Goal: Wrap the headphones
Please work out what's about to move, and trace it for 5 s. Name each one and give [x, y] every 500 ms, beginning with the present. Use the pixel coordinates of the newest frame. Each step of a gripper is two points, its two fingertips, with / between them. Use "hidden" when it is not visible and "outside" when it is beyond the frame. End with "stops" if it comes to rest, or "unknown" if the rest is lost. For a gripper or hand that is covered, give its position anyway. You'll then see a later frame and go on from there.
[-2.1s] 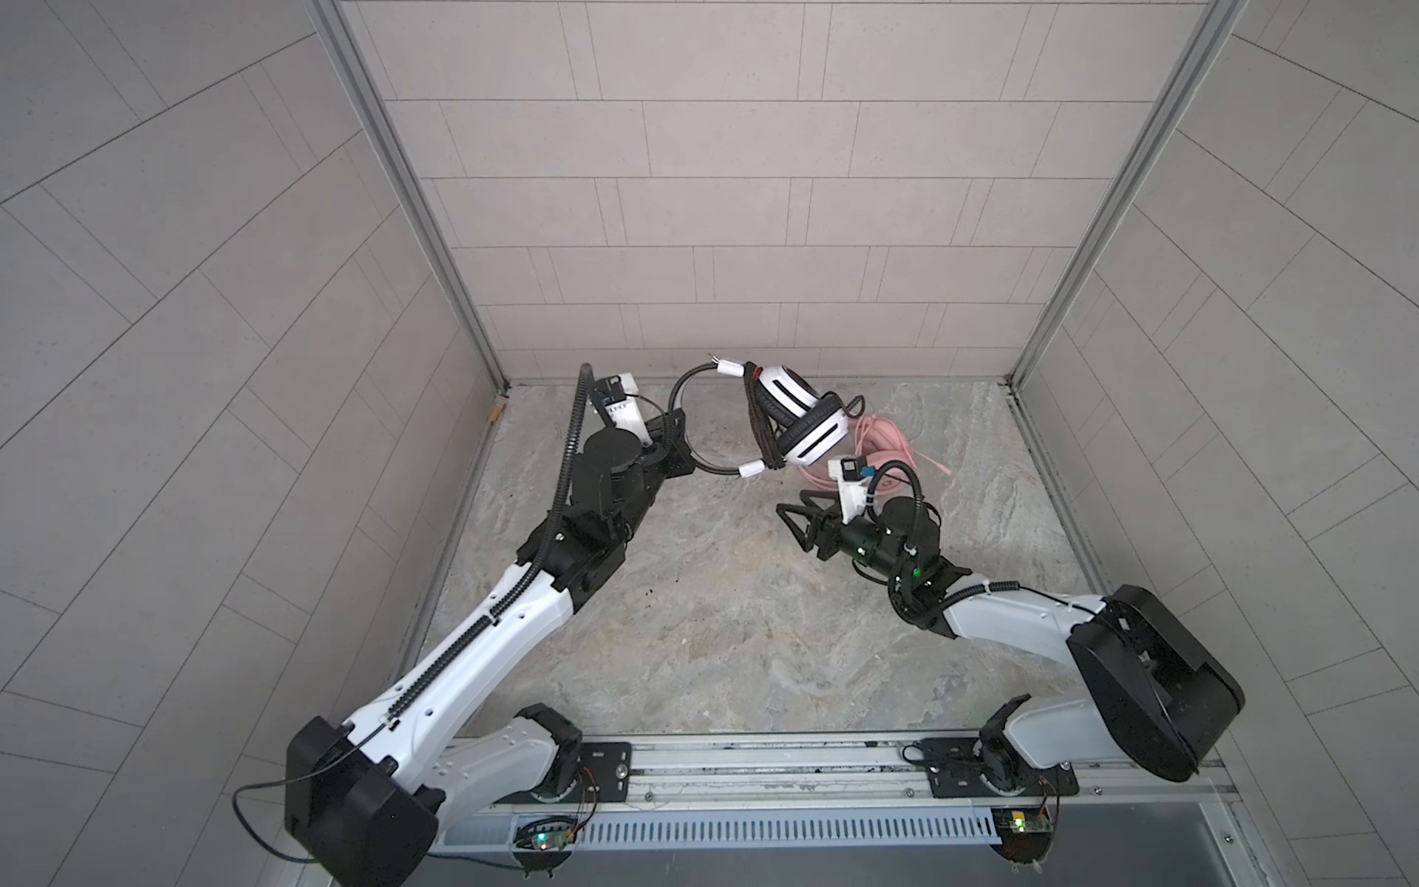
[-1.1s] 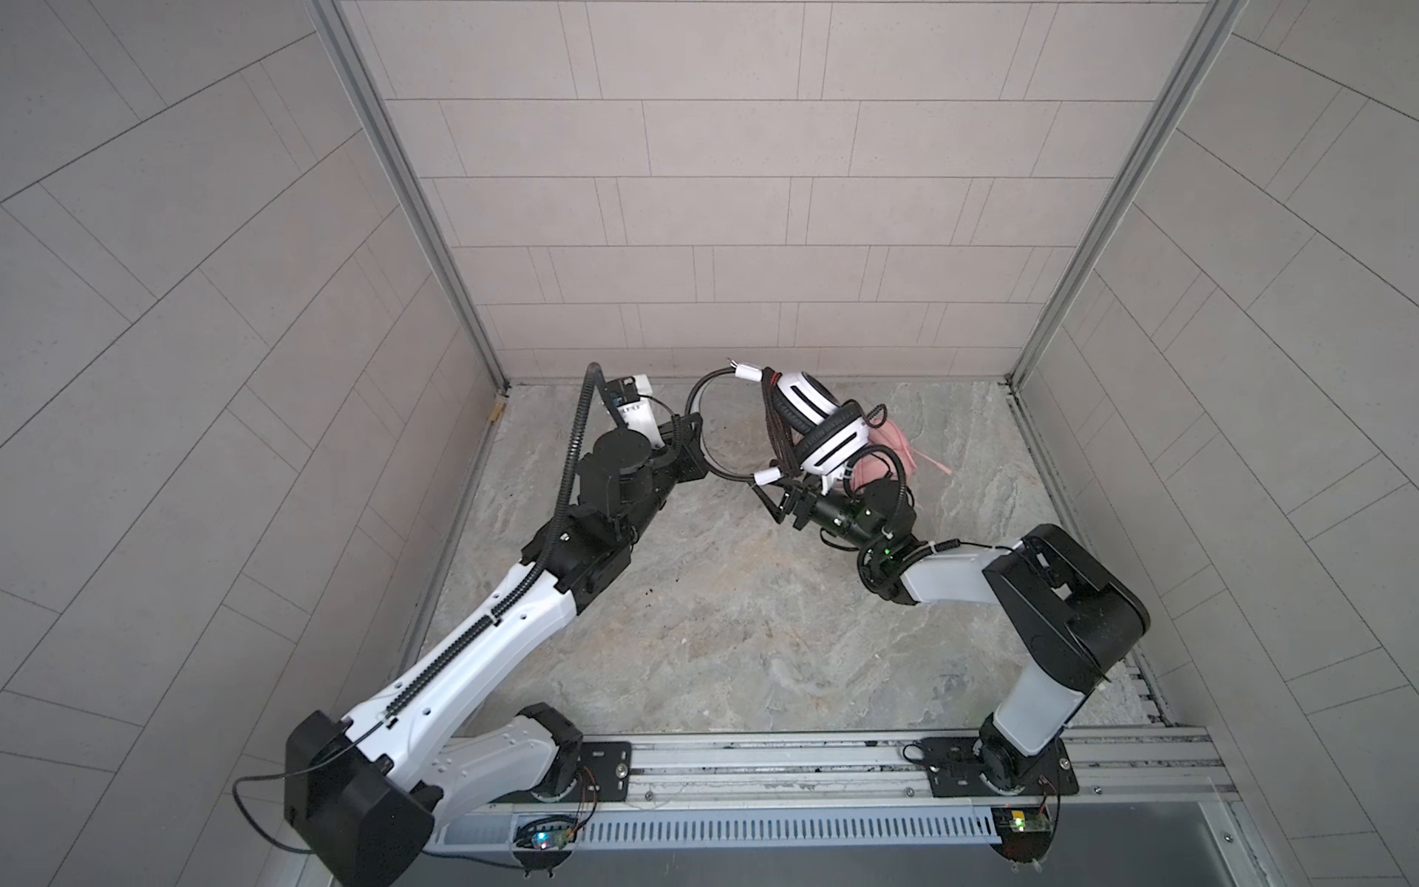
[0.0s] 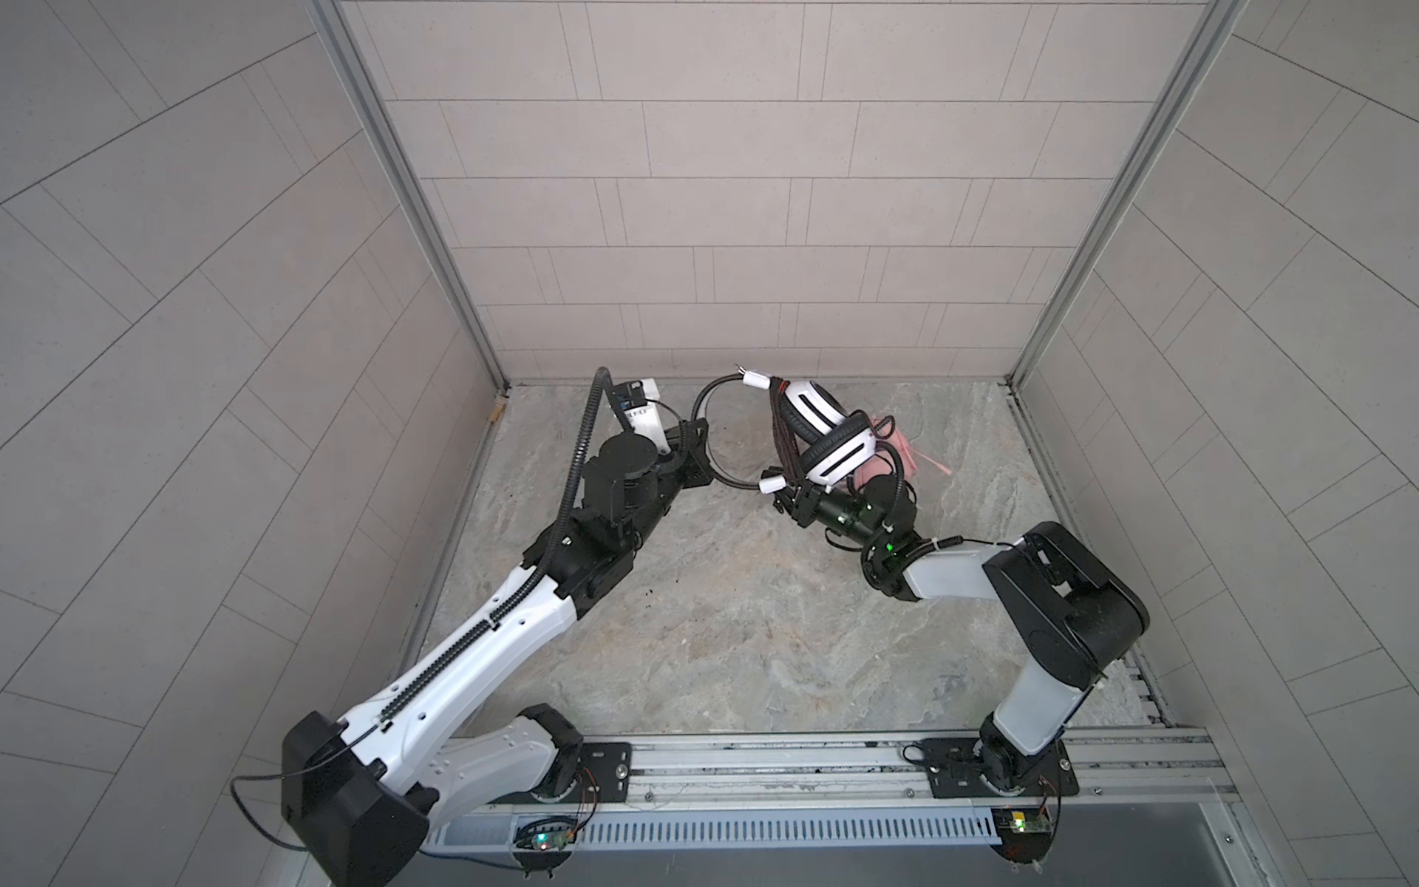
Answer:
black and white headphones: [798, 432] [783, 434] [773, 440] [770, 440] [771, 430] [778, 424] [787, 424] [791, 425] [794, 426] [792, 432] [780, 452]
left gripper: [696, 430]/[705, 439] [693, 436]/[704, 444] [701, 448]/[714, 453] [697, 454]/[711, 458] [696, 455]/[709, 461] [702, 455]/[716, 461] [711, 457]/[722, 463] [724, 468]/[735, 474] [736, 479]/[747, 486] [741, 493]/[752, 500] [731, 509]/[742, 516]
right gripper: [774, 495]/[785, 483] [773, 491]/[784, 482] [776, 488]/[785, 479] [776, 479]/[785, 470] [778, 461]/[787, 452] [782, 449]/[791, 440] [793, 444]/[802, 435] [801, 445]/[810, 436] [808, 446]/[817, 437] [810, 450]/[819, 441] [801, 469]/[810, 461]

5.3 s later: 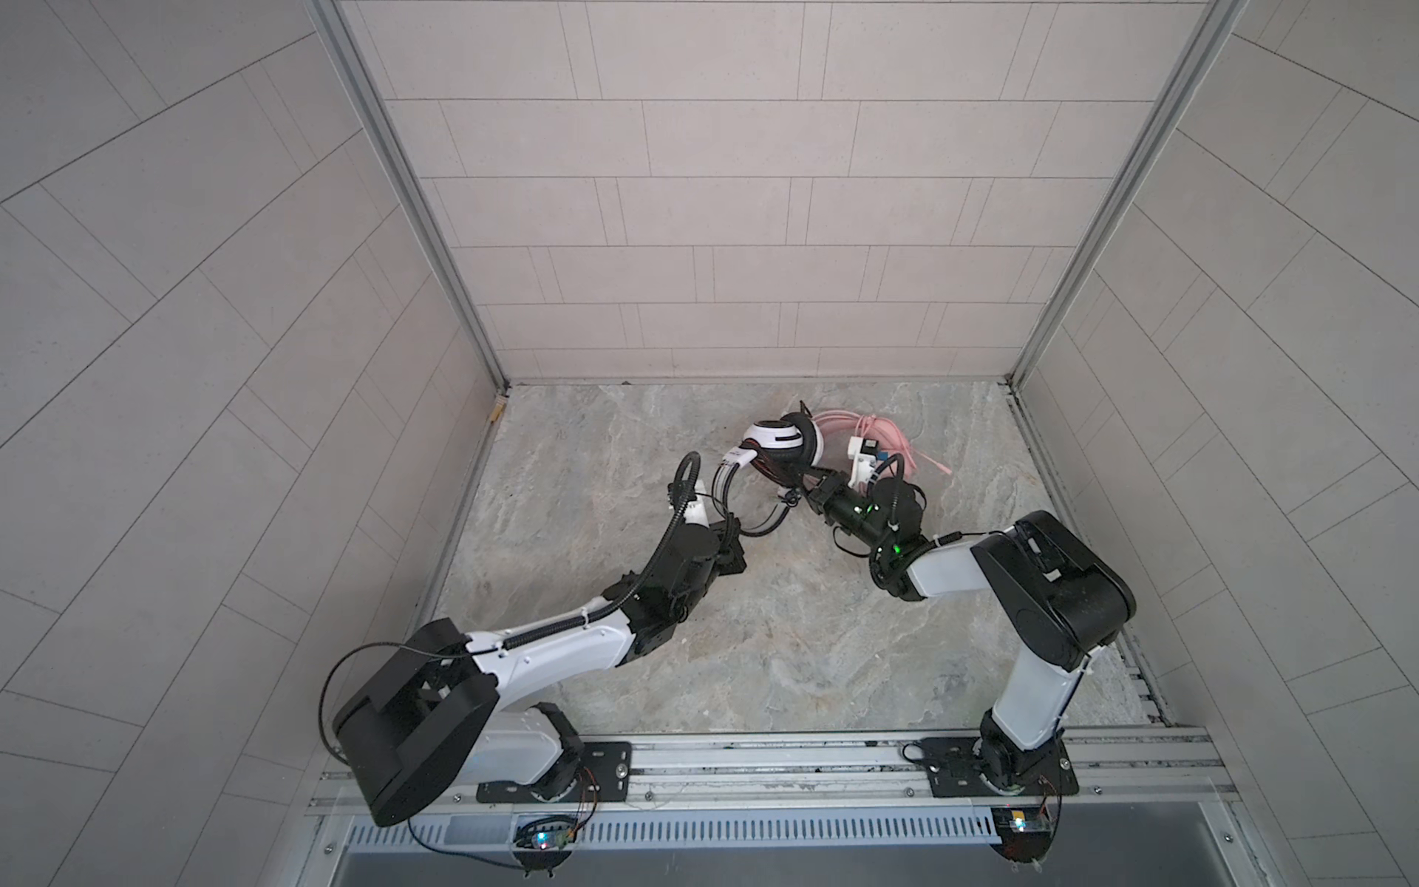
black and white headphones: [774, 463] [784, 498] [794, 510] [794, 512] [795, 514] stops
left gripper: [725, 519]/[736, 526] [735, 545]/[745, 552] [742, 549]/[750, 555] [740, 545]/[747, 552] [737, 539]/[745, 550] [722, 526]/[736, 547] [692, 506]/[708, 529] [636, 475]/[656, 512] [547, 517]/[575, 528] [517, 530]/[580, 521] [524, 517]/[608, 505]
right gripper: [796, 481]/[805, 472] [796, 505]/[804, 497] [795, 507]/[801, 497] [786, 503]/[793, 493] [780, 502]/[787, 491] [775, 503]/[784, 491] [845, 508]/[846, 488] [925, 509]/[930, 477] [941, 521]/[953, 489] [932, 522]/[944, 498] [917, 512]/[960, 502]

